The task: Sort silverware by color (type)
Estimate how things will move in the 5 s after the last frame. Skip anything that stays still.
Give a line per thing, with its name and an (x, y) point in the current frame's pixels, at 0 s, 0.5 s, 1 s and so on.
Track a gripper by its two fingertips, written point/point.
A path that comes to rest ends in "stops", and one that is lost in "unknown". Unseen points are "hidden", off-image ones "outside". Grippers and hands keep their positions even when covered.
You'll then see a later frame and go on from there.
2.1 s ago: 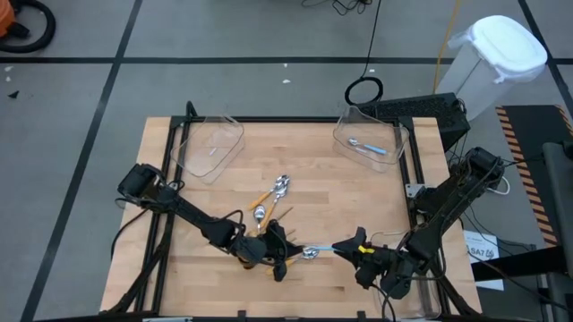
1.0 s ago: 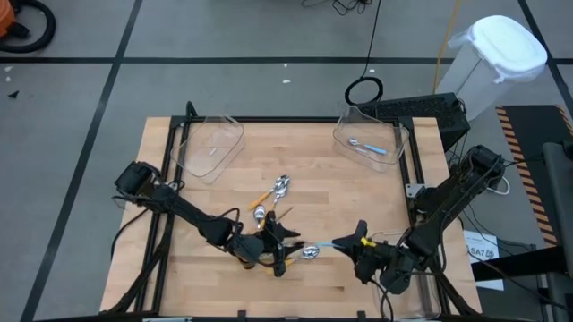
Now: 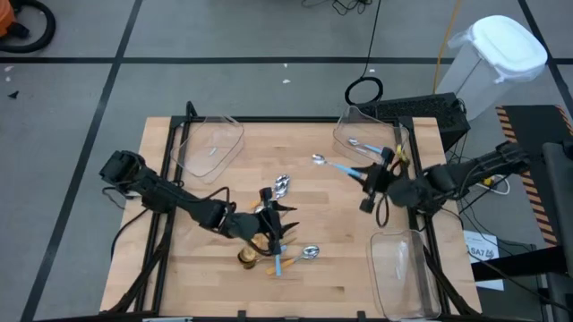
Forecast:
blue-handled spoon: (338, 166) (351, 152) (362, 142) (364, 144) (366, 146) (367, 148) (367, 151) (370, 157) stops
robot's left gripper: (297, 209)/(299, 222) (292, 209)/(294, 222) (293, 214)/(294, 226) (290, 225)/(290, 237) (288, 230)/(287, 242) (288, 230)/(288, 242) (288, 230)/(288, 242) (288, 230)/(288, 242) (287, 230)/(287, 242) (279, 244)/(276, 256) (272, 260)/(266, 270)
robot's right gripper: (349, 173)/(350, 169) (364, 150)/(367, 147) (370, 143)/(372, 140) (371, 139)/(373, 136) (369, 140)/(371, 137) (369, 141)/(371, 138) (368, 140)/(371, 136) (364, 142)/(369, 136) (355, 158)/(359, 150) (336, 201)/(337, 192) (321, 243)/(319, 233)

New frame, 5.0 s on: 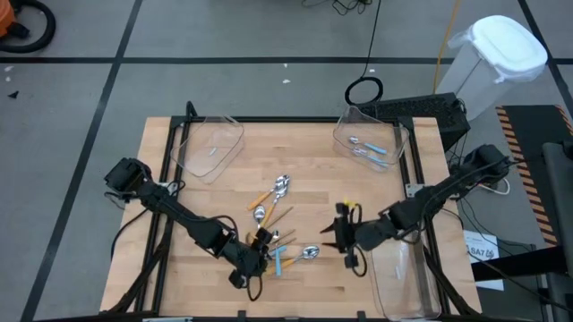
blue-handled spoon: (277, 253) (277, 253) (277, 253) hidden hidden hidden hidden hidden (294, 235) (298, 232) (299, 233)
robot's left gripper: (272, 260)/(266, 270) (276, 262)/(268, 271) (285, 266)/(277, 272) (284, 261)/(277, 267) (284, 261)/(282, 262) (293, 253)/(292, 255) (302, 254)/(300, 256) (304, 243)/(304, 245) (305, 227)/(305, 230) (311, 228)/(311, 230) (311, 229)/(312, 232)
robot's right gripper: (321, 243)/(319, 233) (312, 249)/(310, 239) (312, 249)/(310, 239) (312, 247)/(311, 237) (312, 247)/(311, 237) (316, 244)/(315, 234) (328, 244)/(328, 233) (327, 254)/(325, 243) (318, 238)/(319, 227) stops

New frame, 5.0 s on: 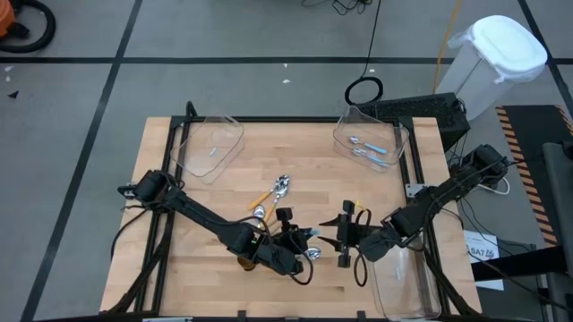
blue-handled spoon: (299, 233) (299, 233) (300, 233) (313, 221) (334, 196) (351, 171) (363, 154) (371, 143) (376, 138) (372, 138) (366, 140)
robot's left gripper: (311, 229)/(312, 232) (311, 229)/(311, 232) (311, 229)/(312, 233) (307, 226)/(310, 241) (301, 225)/(304, 239) (315, 228)/(317, 243) (312, 228)/(314, 243) (309, 223)/(312, 238) (311, 218)/(314, 233) (313, 222)/(315, 237) (311, 232)/(312, 247)
robot's right gripper: (317, 236)/(319, 225) (311, 238)/(312, 229) (312, 235)/(312, 231) (320, 228)/(320, 224) (345, 196)/(346, 192) (367, 174)/(368, 171) (379, 159)/(381, 155) (384, 148)/(385, 145) (388, 141)/(390, 138) (378, 142)/(381, 140) (370, 136)/(372, 134)

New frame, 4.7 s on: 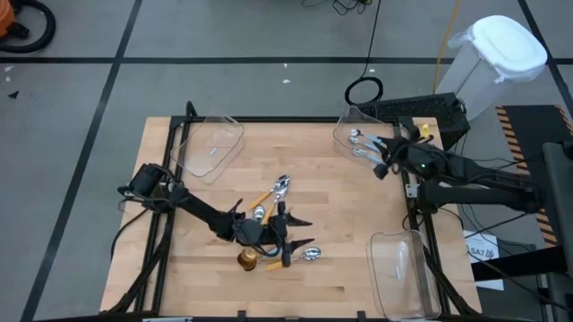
blue-handled spoon: (369, 139) (364, 141) (364, 145) (364, 149) (363, 152) stops
robot's left gripper: (312, 225)/(314, 240) (310, 234)/(311, 249) (309, 238)/(310, 254) (309, 238)/(310, 254) (309, 238)/(310, 254) (309, 238)/(309, 254) (302, 239)/(303, 253) (296, 239)/(298, 253) (292, 251)/(293, 265) (291, 258)/(292, 267) (292, 251)/(294, 258)
robot's right gripper: (373, 141)/(375, 138) (367, 137)/(369, 134) (363, 140)/(365, 137) (364, 142)/(367, 139) (366, 142)/(370, 137) (361, 148)/(366, 141) (354, 176)/(355, 167) (341, 211)/(340, 200) (329, 241)/(327, 230) stops

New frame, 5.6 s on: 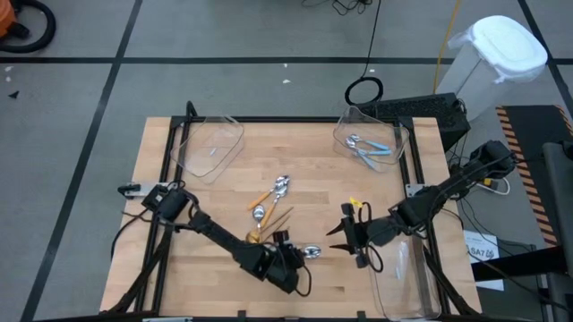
orange-handled spoon: (295, 254) (301, 251) (305, 247) (304, 240) (300, 237) (303, 239) (317, 239) (325, 240) (330, 240) (330, 233) (329, 225)
robot's left gripper: (298, 251)/(299, 258) (304, 253)/(304, 253) (311, 248)/(311, 249) (310, 234)/(310, 234) (301, 231)/(301, 231) (305, 234)/(305, 234) (326, 235)/(326, 235) (332, 236)/(332, 236) (335, 237)/(335, 237) (321, 242)/(324, 248) (309, 233)/(314, 242)
robot's right gripper: (329, 246)/(326, 235) (331, 248)/(328, 238) (332, 244)/(330, 233) (338, 238)/(337, 227) (315, 243)/(314, 232) (304, 255)/(301, 243) (307, 255)/(303, 243) (303, 246)/(301, 233) (305, 248)/(303, 242) (306, 243)/(306, 241) (317, 229)/(317, 228)

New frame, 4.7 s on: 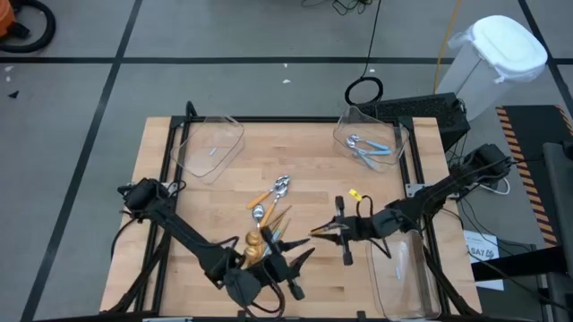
orange-handled spoon: (329, 228) (329, 224) (327, 222) (326, 221) (326, 220) (324, 221) (318, 220) (313, 219) (287, 191) (251, 147) hidden
robot's left gripper: (310, 239)/(315, 247) (309, 226)/(314, 234) (311, 221)/(319, 230) (311, 216)/(326, 231) (314, 216)/(325, 226) (318, 213)/(328, 222) (323, 216)/(325, 219) (321, 219)/(322, 220) (284, 191)/(285, 193) (241, 153)/(243, 155) (219, 142)/(220, 144)
robot's right gripper: (311, 234)/(311, 232) (318, 227)/(318, 225) (317, 223)/(318, 222) (317, 223)/(317, 221) (316, 223)/(316, 221) (316, 223)/(316, 221) (316, 223)/(317, 221) (320, 225)/(320, 219) (334, 229)/(334, 221) stops

